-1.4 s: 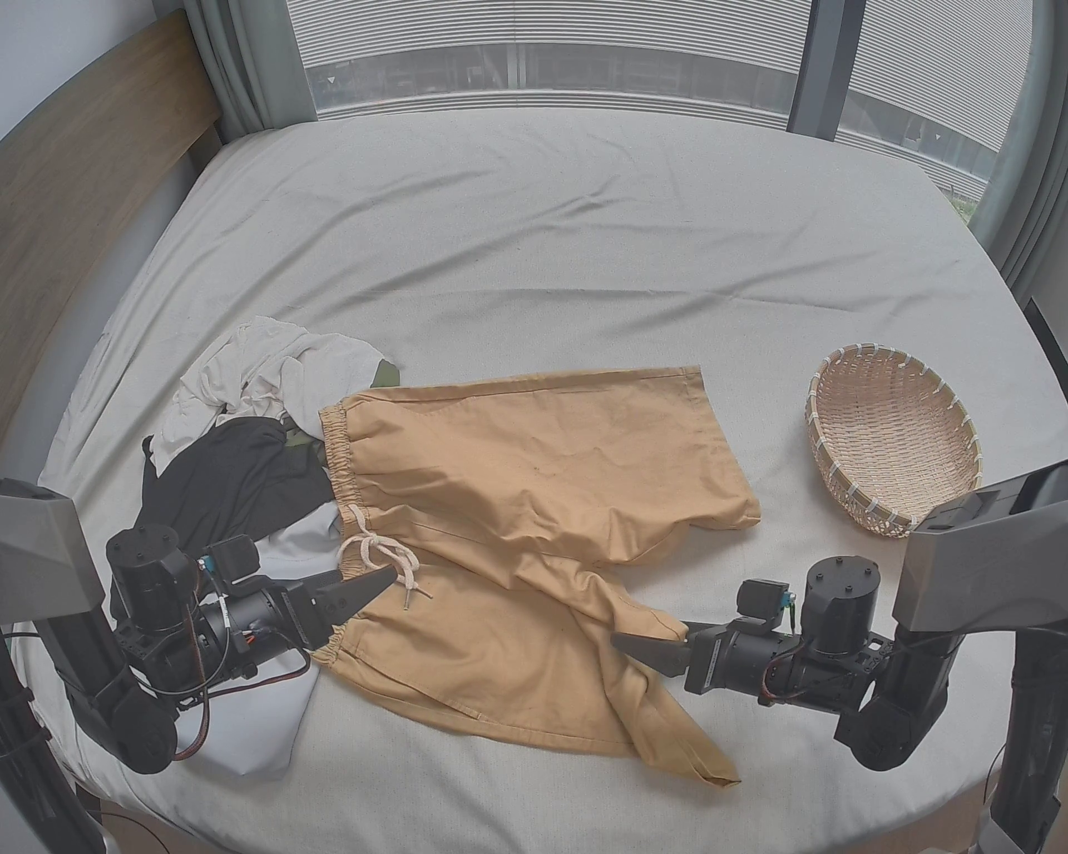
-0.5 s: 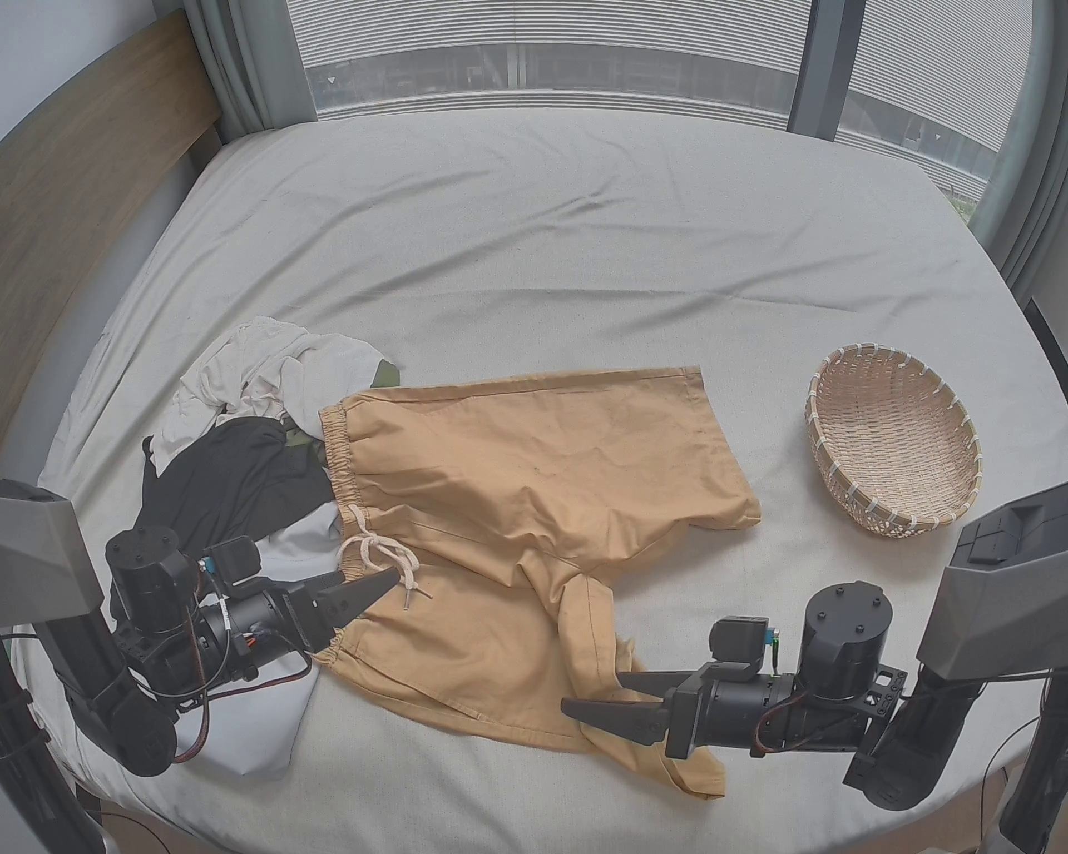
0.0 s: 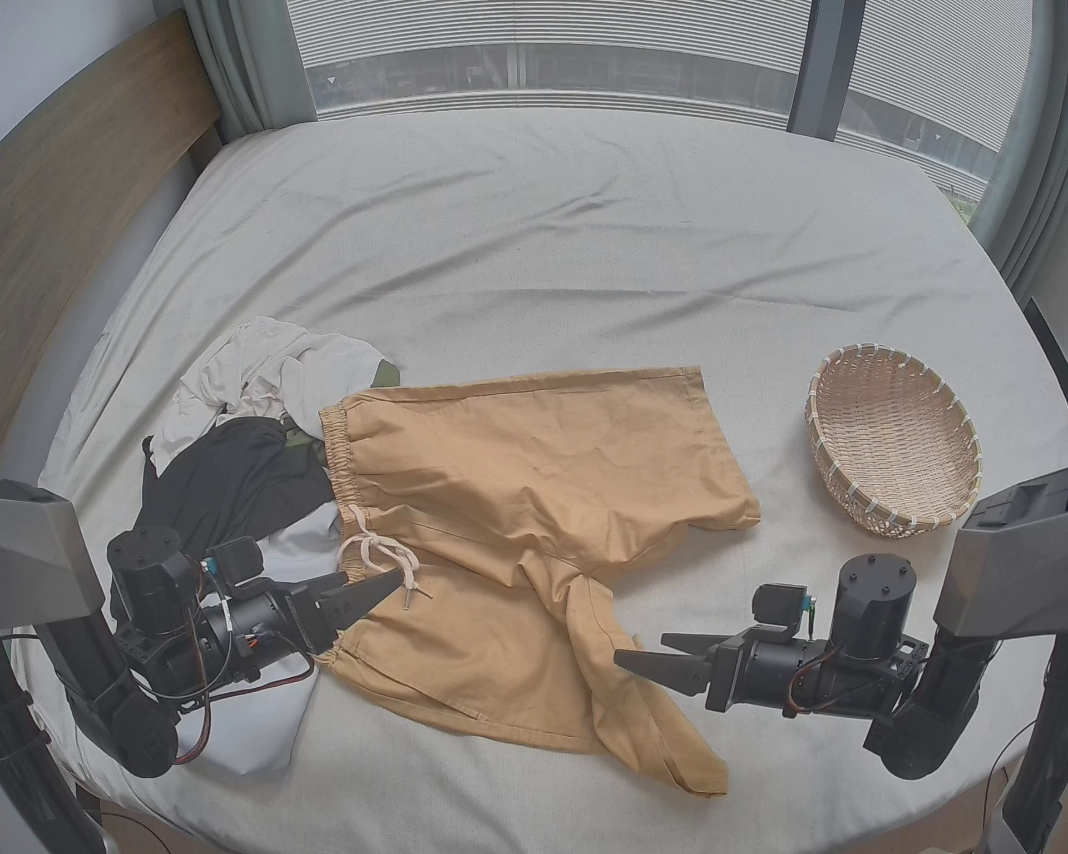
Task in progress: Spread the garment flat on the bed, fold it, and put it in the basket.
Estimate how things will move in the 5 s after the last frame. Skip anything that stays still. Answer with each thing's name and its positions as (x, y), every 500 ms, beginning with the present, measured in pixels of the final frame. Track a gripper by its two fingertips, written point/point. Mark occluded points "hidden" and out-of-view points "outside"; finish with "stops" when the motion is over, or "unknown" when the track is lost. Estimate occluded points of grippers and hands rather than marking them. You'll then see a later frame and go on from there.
tan shorts: (517, 554) (517, 554) (517, 554) (517, 554) (519, 555) (521, 556) (533, 559) (550, 561) stops
robot's left gripper: (345, 574)/(398, 575) (345, 577)/(398, 578) (344, 581)/(397, 582) (344, 587)/(396, 587) (344, 588)/(397, 589) (343, 591)/(395, 592) (342, 591)/(395, 591) (342, 589)/(395, 589) (324, 598)/(377, 595) (281, 645)/(334, 644) (297, 654)/(349, 651)
robot's right gripper: (624, 648)/(671, 631) (658, 647)/(704, 622) (631, 659)/(678, 627) (591, 673)/(639, 636) (598, 658)/(622, 639) (638, 640)/(640, 638) (726, 594)/(728, 593) (771, 535)/(773, 535) (751, 533)/(794, 528) (744, 573)/(796, 559) (743, 576)/(795, 560)

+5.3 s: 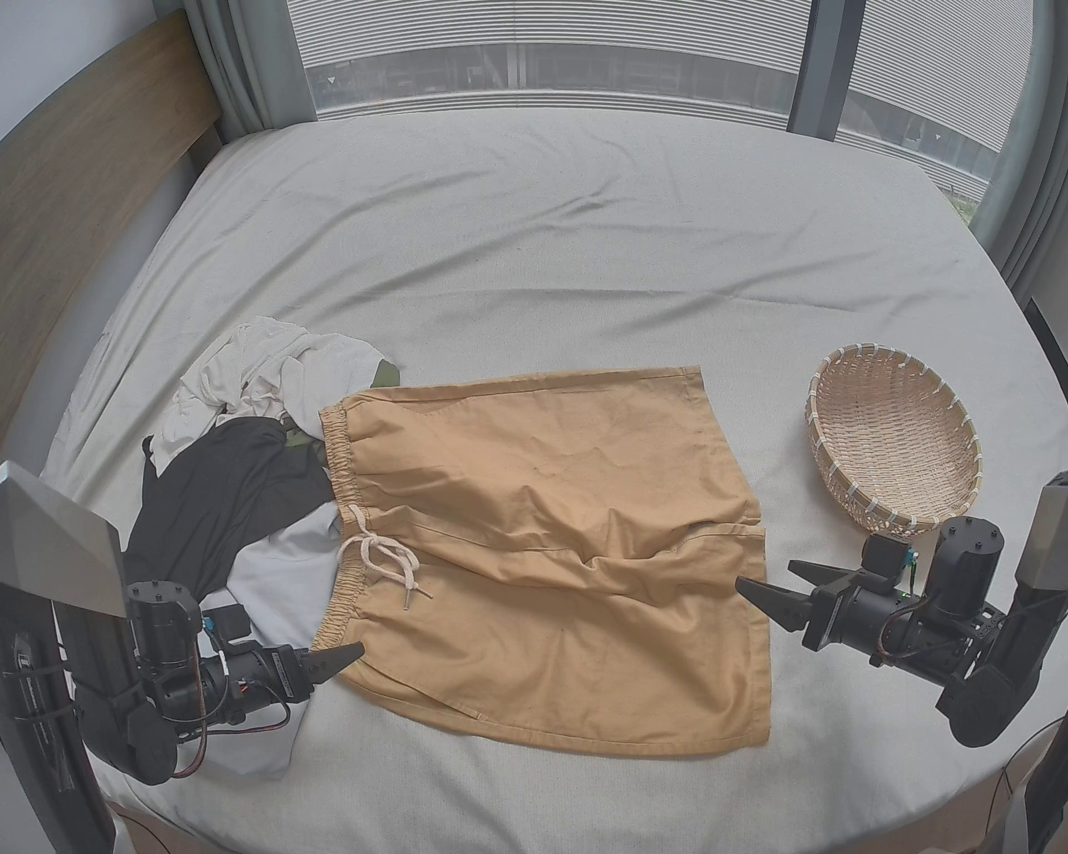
tan shorts: (551, 560) (551, 560) (550, 561) (550, 562) (549, 562) (549, 562) (549, 569) (546, 558) (541, 534) (536, 510) (540, 492)
robot's left gripper: (310, 651)/(362, 648) (326, 643)/(354, 641) (335, 645)/(339, 645) (331, 644)/(335, 644) (330, 644)/(335, 644) (329, 646)/(334, 646) (314, 671)/(319, 671) (319, 713)/(324, 714) (309, 658)/(313, 659) (282, 574)/(286, 574) (265, 510)/(268, 508)
robot's right gripper: (741, 576)/(793, 560) (741, 577)/(793, 560) (745, 630)/(798, 613) (736, 704)/(789, 690) (722, 728)/(773, 712) (749, 721)/(753, 720) (764, 728)/(768, 727) (765, 747)/(769, 746) (764, 678)/(767, 677) (778, 523)/(781, 523) (808, 436)/(810, 437)

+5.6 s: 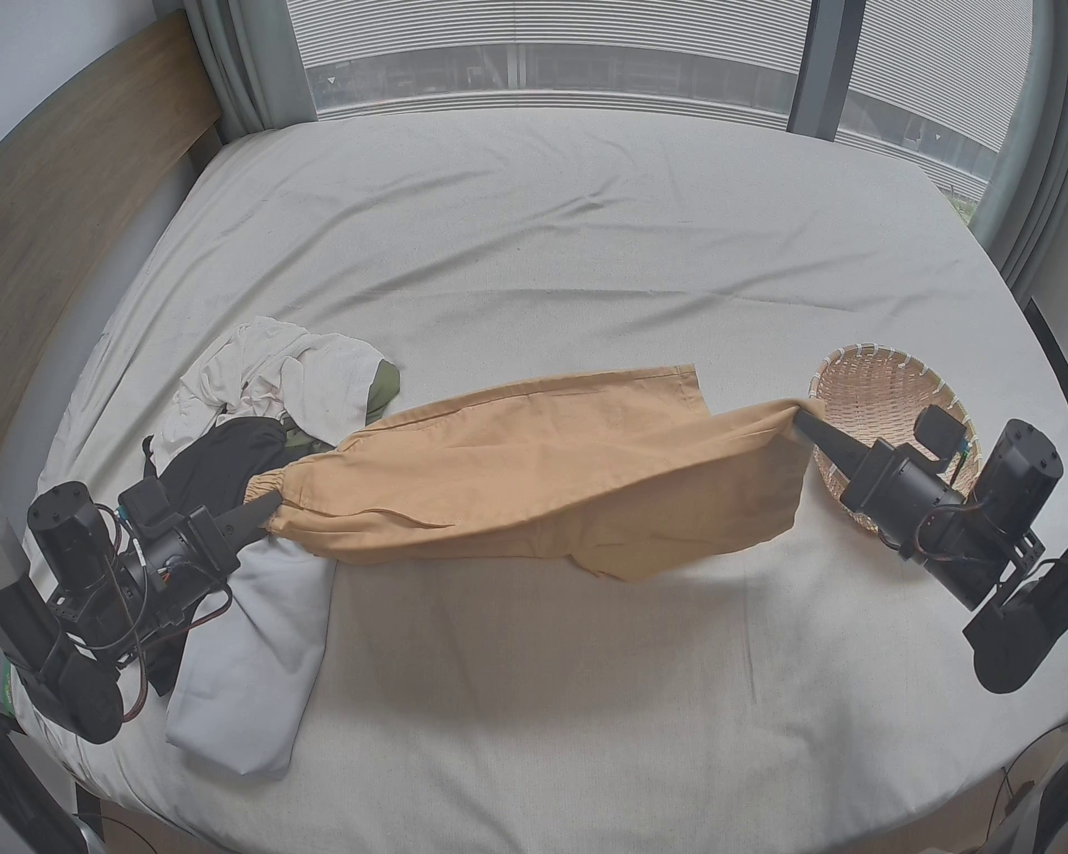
tan shorts: (551, 477) (549, 477) (547, 475) (545, 476) (543, 477) (542, 477) (542, 477) (542, 477) (542, 477) (544, 478) (564, 497)
robot's left gripper: (272, 494)/(275, 492) (289, 488)/(292, 485) (297, 481)/(301, 478) (289, 482)/(324, 448) (281, 493)/(319, 456) (308, 559)/(353, 539) (311, 572)/(360, 561) (310, 578)/(359, 567) (309, 581)/(359, 572) stops
robot's right gripper: (798, 411)/(801, 412) (771, 380)/(773, 382) (752, 360)/(755, 362) (726, 352)/(757, 371) (718, 399)/(762, 423) (717, 507)/(761, 525) (703, 543)/(750, 562) (685, 504)/(730, 531) (669, 480)/(712, 508) (697, 495)/(700, 496) (733, 518)/(735, 520)

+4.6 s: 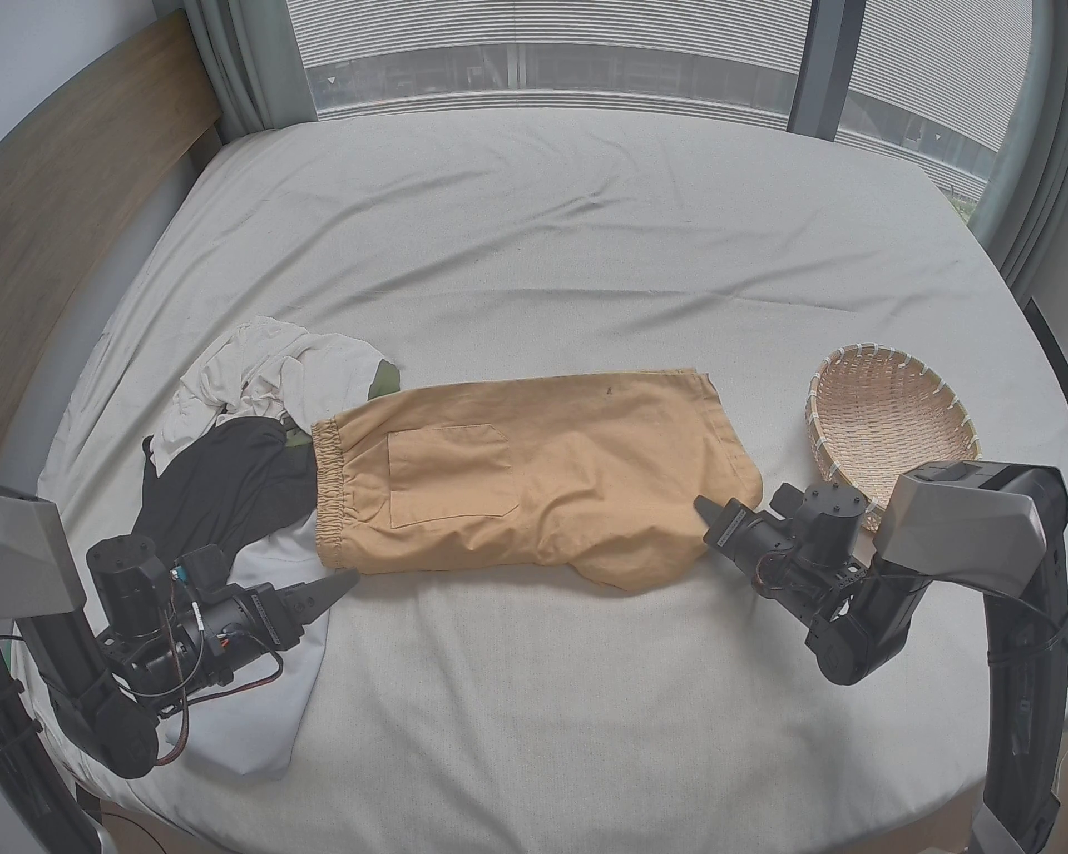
tan shorts: (544, 479) (571, 504) (599, 529) (606, 536) (609, 539) (605, 540) (570, 546) (513, 555) (543, 560) (581, 558) (597, 560)
robot's left gripper: (303, 585)/(354, 573) (302, 581)/(352, 568) (330, 579)/(380, 566) (362, 575)/(412, 563) (390, 566)/(440, 552) (422, 553)/(433, 549) (368, 551)/(376, 547) (294, 542)/(301, 538) (416, 519)/(425, 517) (562, 522)/(573, 523) (613, 538)/(623, 539)
robot's right gripper: (703, 497)/(706, 498) (746, 535)/(749, 536) (773, 558)/(779, 561) (782, 554)/(829, 573) (795, 483)/(833, 500) (786, 493)/(825, 508) (769, 516)/(811, 531) (753, 522)/(797, 538) stops

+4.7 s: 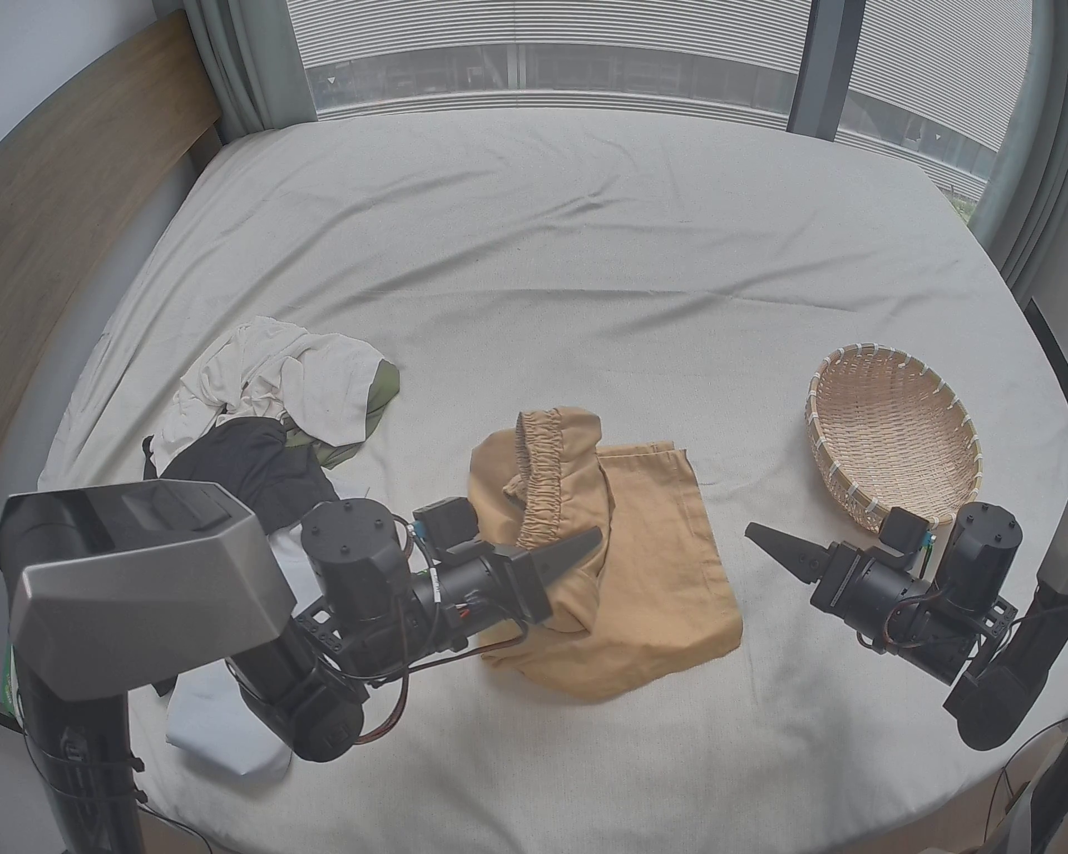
robot's left gripper: (592, 535)/(603, 536) (615, 539)/(626, 540) (590, 535)/(653, 542) (627, 548)/(694, 559) (557, 549)/(624, 557) (411, 552)/(474, 565) (360, 568)/(420, 590) (351, 585)/(411, 605) (345, 598)/(405, 621) (343, 603)/(403, 625) (341, 610)/(400, 633)
robot's right gripper: (753, 524)/(794, 544) (754, 524)/(794, 545) (753, 528)/(794, 548) (756, 539)/(797, 559) (741, 548)/(783, 565) (710, 551)/(755, 563) (713, 595)/(765, 607) (694, 635)/(749, 646) (668, 623)/(724, 634) (646, 584)/(701, 597) (657, 575)/(710, 591)

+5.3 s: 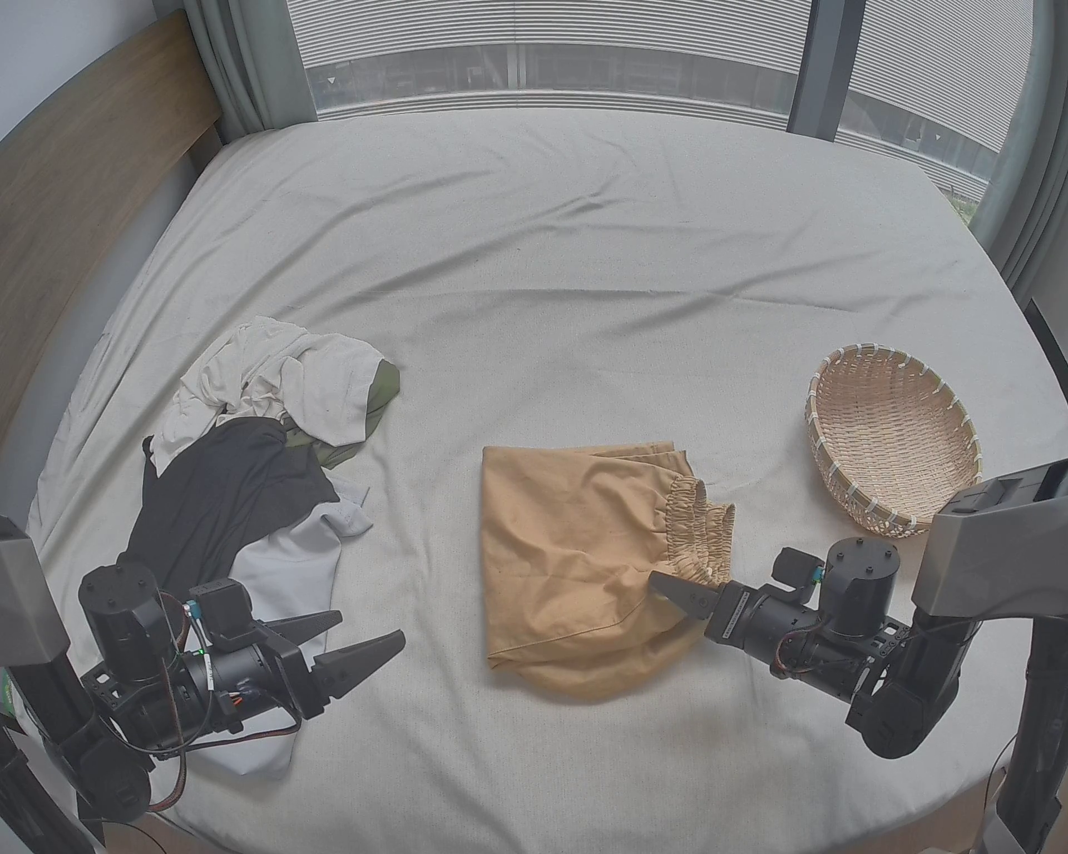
tan shorts: (599, 567) (599, 567) (596, 557) (614, 527) (622, 462) (685, 411) (748, 360) (864, 342) (883, 362) (891, 427) (893, 432)
robot's left gripper: (340, 614)/(399, 638) (338, 613)/(398, 637) (332, 599)/(393, 622) (322, 594)/(384, 619) (320, 596)/(382, 621) (319, 602)/(381, 628) (316, 607)/(377, 632) (314, 609)/(375, 634) (314, 609)/(375, 634) (314, 608)/(375, 634) (290, 567)/(342, 591)
robot's right gripper: (655, 571)/(707, 588) (659, 576)/(686, 584) (669, 550)/(680, 553) (668, 482)/(681, 486) (665, 393)/(677, 399) (680, 335)/(692, 342) (805, 293)/(817, 301) (907, 288)/(919, 296) (918, 309)/(938, 322) (923, 312)/(971, 346) (830, 389)/(883, 395)

